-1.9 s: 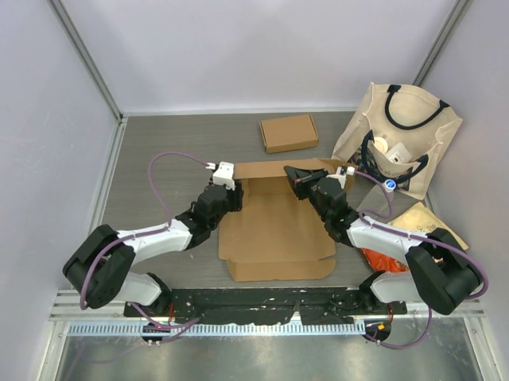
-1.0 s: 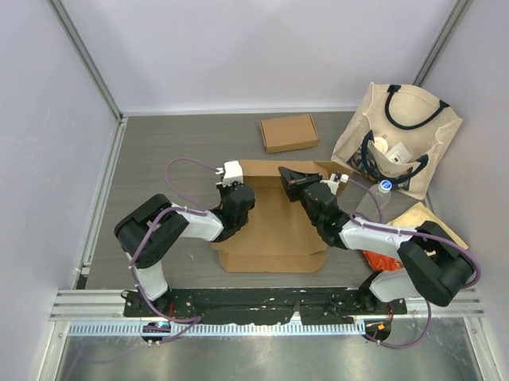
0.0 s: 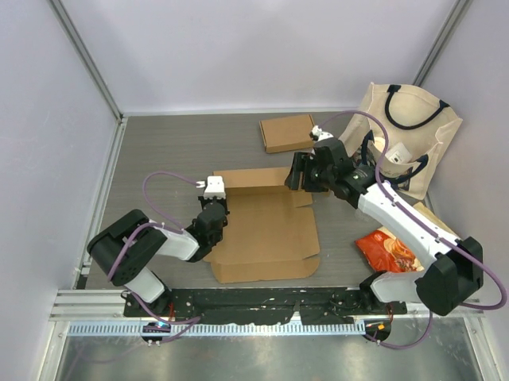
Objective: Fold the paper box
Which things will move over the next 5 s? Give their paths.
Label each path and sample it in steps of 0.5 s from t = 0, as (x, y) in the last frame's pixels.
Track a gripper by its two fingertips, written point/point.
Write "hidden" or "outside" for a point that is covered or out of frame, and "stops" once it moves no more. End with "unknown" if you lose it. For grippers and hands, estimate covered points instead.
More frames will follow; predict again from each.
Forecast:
robot's right gripper: (287, 182)/(305, 183) (283, 173)/(288, 178) (311, 197)/(313, 197) (309, 191)/(309, 191) (299, 188)/(299, 188) (311, 193)/(311, 193) (288, 196)/(288, 196) (301, 189)/(311, 190) (309, 161)/(327, 149) (308, 171)/(318, 162) (305, 171)/(305, 171)

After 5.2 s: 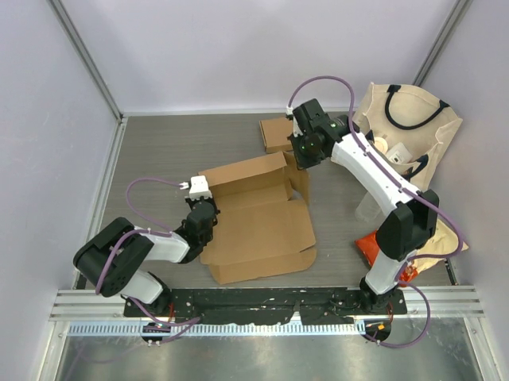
robot's left gripper: (207, 191)/(208, 191) (207, 192)/(208, 192) (205, 192)/(207, 192) (209, 192)/(210, 192) (209, 192)/(211, 192) (209, 192)/(210, 192) (208, 192)/(210, 192) (206, 192)/(207, 191) (207, 192)/(208, 192) (207, 192)/(208, 192) (192, 198)/(213, 193)
robot's right gripper: (301, 168)/(301, 168) (299, 174)/(300, 174) (280, 181)/(285, 183) (311, 176)/(328, 174) (305, 195)/(321, 190) (282, 195)/(296, 186) (278, 180)/(287, 175) (284, 170)/(286, 170) (282, 176)/(299, 173) (285, 195)/(304, 189) (298, 201)/(319, 201)

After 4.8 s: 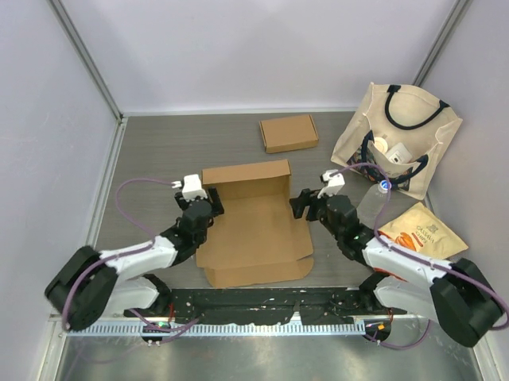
large brown cardboard box: (252, 225) (252, 225) (246, 222) (242, 207) (238, 202) (208, 187) (215, 201) (224, 197) (232, 190) (240, 180) (248, 179)
robot's left gripper: (196, 197)/(216, 193) (210, 207)/(222, 208) (270, 239)/(285, 263) (269, 247)/(276, 277) (262, 240)/(262, 240) (245, 168)/(246, 168) (194, 155)/(194, 155) (191, 148)/(191, 147) (193, 149)/(194, 141) (166, 168)/(188, 155) (189, 156)/(204, 150)
robot's right gripper: (291, 200)/(310, 197) (298, 227)/(316, 230) (299, 237)/(301, 238) (293, 225)/(293, 225) (290, 206)/(303, 215) (331, 143)/(351, 152) (271, 221)/(288, 208) (267, 189)/(286, 179) (270, 174)/(273, 172) (286, 171)/(286, 171) (290, 167)/(290, 167)

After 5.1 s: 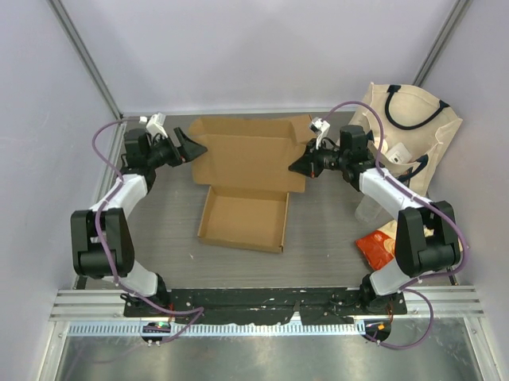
large brown cardboard box: (249, 179) (248, 179) (248, 179) (237, 168) (236, 172) (237, 187) (235, 188) (235, 186) (236, 183) (235, 179) (237, 185)
robot's left gripper: (192, 153)/(205, 148) (198, 152)/(205, 151) (205, 159)/(205, 159) (191, 147)/(191, 147) (196, 149)/(197, 149) (197, 162)/(197, 162) (190, 167)/(190, 166) (190, 167)/(191, 167) (193, 165)/(194, 165) (193, 163)/(193, 163) (198, 163)/(198, 163)
robot's right gripper: (290, 168)/(290, 167) (290, 165)/(290, 165) (292, 165)/(293, 165) (278, 152)/(278, 152) (280, 153)/(281, 153) (282, 168)/(283, 168) (274, 190)/(296, 190) (290, 178)/(308, 175) (283, 176)/(294, 170) (276, 161)/(276, 161) (279, 171)/(280, 172)

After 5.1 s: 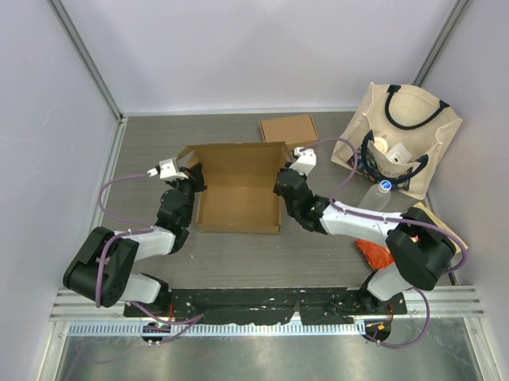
large brown cardboard box: (238, 186) (238, 200) (234, 202) (233, 203) (233, 203) (236, 200) (243, 194) (249, 198) (247, 198) (246, 197) (247, 203)
robot's left gripper: (199, 164)/(199, 163) (198, 174)/(199, 174) (197, 179)/(197, 179) (197, 180)/(198, 180) (197, 181)/(197, 181) (186, 196)/(197, 188) (184, 186)/(196, 180) (216, 185)/(229, 182) (194, 165)/(211, 158) (205, 190)/(216, 184) (203, 199)/(213, 194)
robot's right gripper: (280, 174)/(280, 174) (282, 186)/(282, 186) (273, 203)/(288, 203) (284, 217)/(302, 210) (239, 200)/(251, 181) (241, 191)/(242, 187) (231, 217)/(241, 202) (269, 184)/(285, 183) (286, 198)/(300, 208) (275, 196)/(283, 209) (282, 205)/(295, 209)

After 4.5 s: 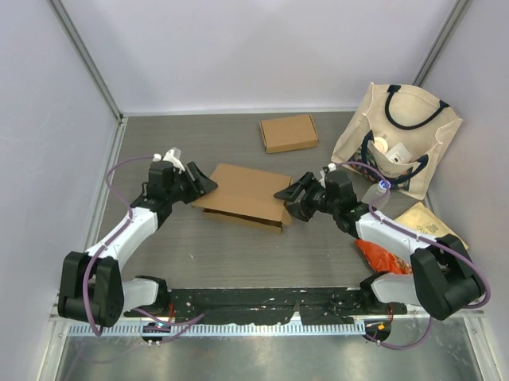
large brown cardboard box: (246, 197) (247, 204) (248, 211) (248, 212) (248, 211) (251, 208) (256, 206) (261, 203) (261, 202) (258, 201) (243, 200)
robot's left gripper: (205, 191)/(217, 184) (201, 199)/(212, 194) (202, 213)/(208, 210) (203, 217)/(207, 214) (193, 213)/(209, 203) (200, 211)/(217, 199) (213, 211)/(226, 199) (216, 213)/(227, 200) (228, 212)/(236, 198) (232, 209)/(234, 197) (213, 206)/(215, 189)
robot's right gripper: (275, 196)/(283, 209) (282, 206)/(296, 209) (288, 222)/(300, 223) (288, 224)/(297, 225) (288, 210)/(296, 212) (291, 202)/(294, 203) (296, 199)/(298, 200) (302, 196)/(304, 197) (302, 196)/(304, 197) (293, 201)/(311, 203) (241, 231)/(255, 206)

